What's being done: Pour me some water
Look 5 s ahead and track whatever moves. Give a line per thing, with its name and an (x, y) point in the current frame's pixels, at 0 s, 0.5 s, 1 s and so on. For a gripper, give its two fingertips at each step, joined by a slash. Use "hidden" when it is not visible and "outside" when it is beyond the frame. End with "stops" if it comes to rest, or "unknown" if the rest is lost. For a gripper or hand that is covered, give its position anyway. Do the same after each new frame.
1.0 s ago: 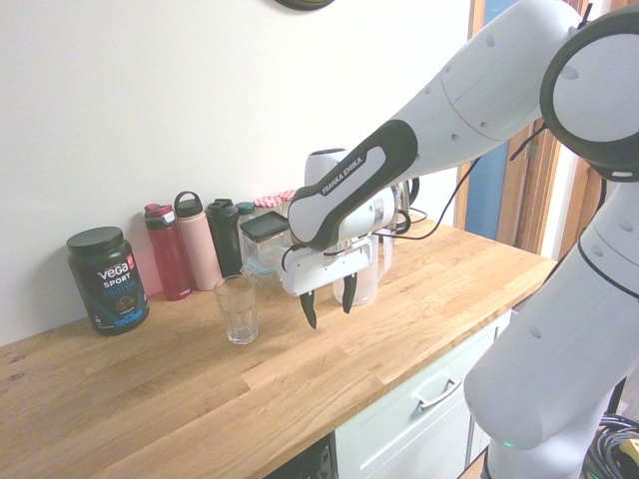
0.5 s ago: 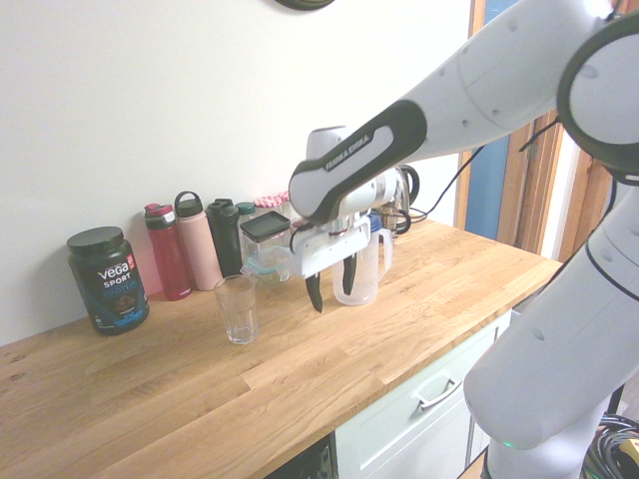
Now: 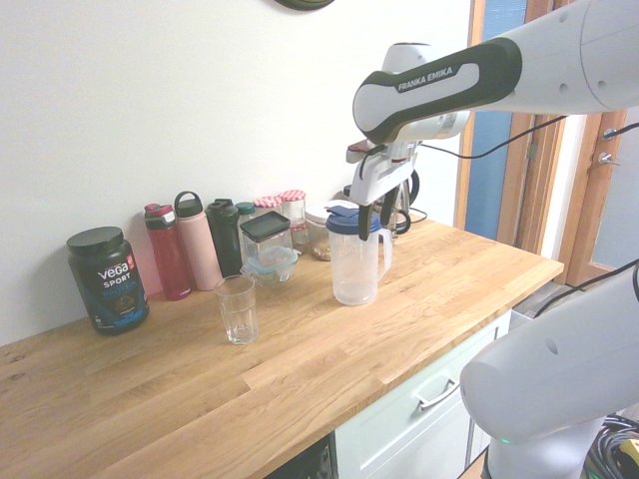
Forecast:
clear plastic pitcher with blue lid: (356, 257) (356, 257) (356, 257) (356, 257) (359, 246) (361, 234) (356, 225) (331, 228) (304, 238) (293, 247) (294, 253)
Franka robot gripper: (363, 241)/(384, 226) (379, 245)/(397, 232) (369, 254)/(388, 239) (370, 252)/(384, 240) (376, 238)/(386, 229) (382, 223)/(388, 217) (379, 210)/(383, 207) (352, 204)/(356, 202) (317, 209)/(321, 206) (299, 218)/(302, 215) (292, 226)/(295, 223)

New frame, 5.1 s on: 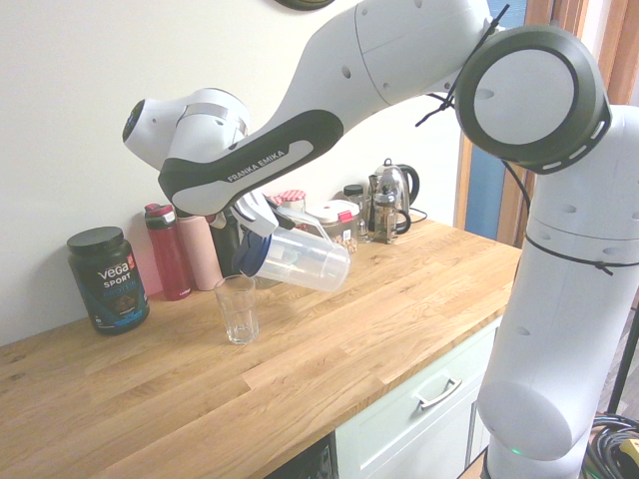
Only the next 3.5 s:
clear plastic pitcher with blue lid: (295, 254) (293, 251) (305, 232) (335, 210) (344, 222) (353, 234) (359, 242) (361, 247)
Franka robot gripper: (291, 229)/(294, 226) (291, 224)/(294, 221) (311, 204)/(315, 201) (350, 185)/(354, 182) (361, 205)/(365, 203) (371, 226)/(375, 223) (378, 240)/(382, 237) (380, 244)/(384, 241)

